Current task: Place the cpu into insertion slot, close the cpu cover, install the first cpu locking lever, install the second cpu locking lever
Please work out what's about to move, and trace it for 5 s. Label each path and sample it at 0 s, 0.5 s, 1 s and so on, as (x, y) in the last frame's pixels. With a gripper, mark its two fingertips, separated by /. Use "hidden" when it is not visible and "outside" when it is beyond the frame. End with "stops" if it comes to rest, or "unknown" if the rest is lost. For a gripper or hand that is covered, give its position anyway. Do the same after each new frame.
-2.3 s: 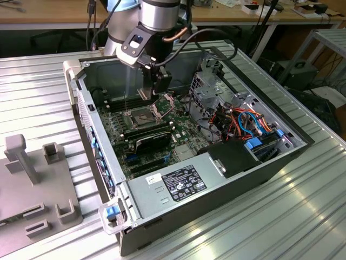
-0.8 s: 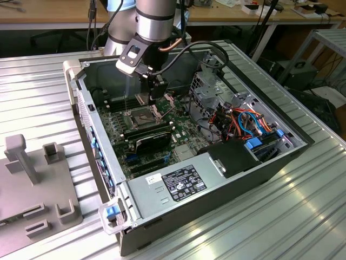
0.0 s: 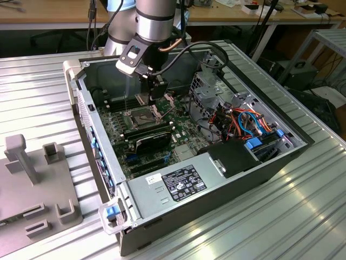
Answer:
square silver CPU chip: (143, 99) (143, 100) (143, 100) (143, 102) (143, 103) (143, 105) (143, 107) (143, 109) (142, 111) stops
gripper: (151, 104)/(145, 93) (151, 104)/(145, 93) (151, 105)/(145, 94) (151, 106)/(144, 96) (151, 108)/(144, 97) (150, 110)/(144, 100) (149, 112)/(143, 102) (149, 115)/(143, 104) (148, 117)/(142, 106) stops

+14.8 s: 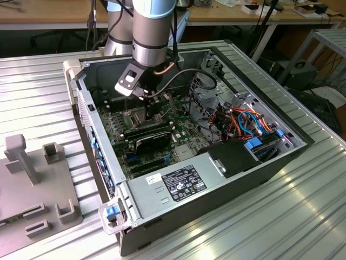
gripper: (149, 118)/(142, 106) (148, 113)/(143, 106) (145, 110)/(145, 110) (145, 110)/(145, 110) (145, 110)/(145, 110) (145, 110)/(145, 110) (146, 108)/(146, 108) (146, 104)/(146, 104) stops

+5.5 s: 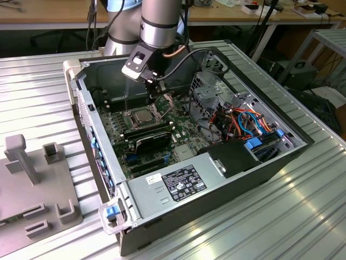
gripper: (151, 101)/(151, 101) (151, 99)/(151, 99) (152, 97)/(152, 97) (152, 97)/(152, 97) (154, 97)/(154, 97) (159, 96)/(159, 96) (162, 95)/(162, 95) stops

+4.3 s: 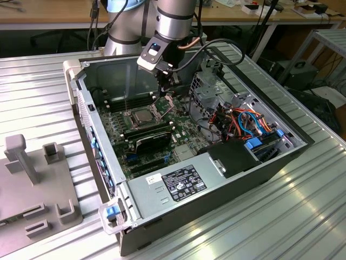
gripper: (162, 95)/(162, 95) (163, 95)/(163, 95) (164, 95)/(164, 95) (164, 95)/(164, 95) (164, 95)/(164, 95) (164, 95)/(164, 95) (168, 94)/(168, 94) (173, 94)/(173, 94) (176, 94)/(176, 93) (177, 96)/(177, 96) (176, 98)/(175, 98)

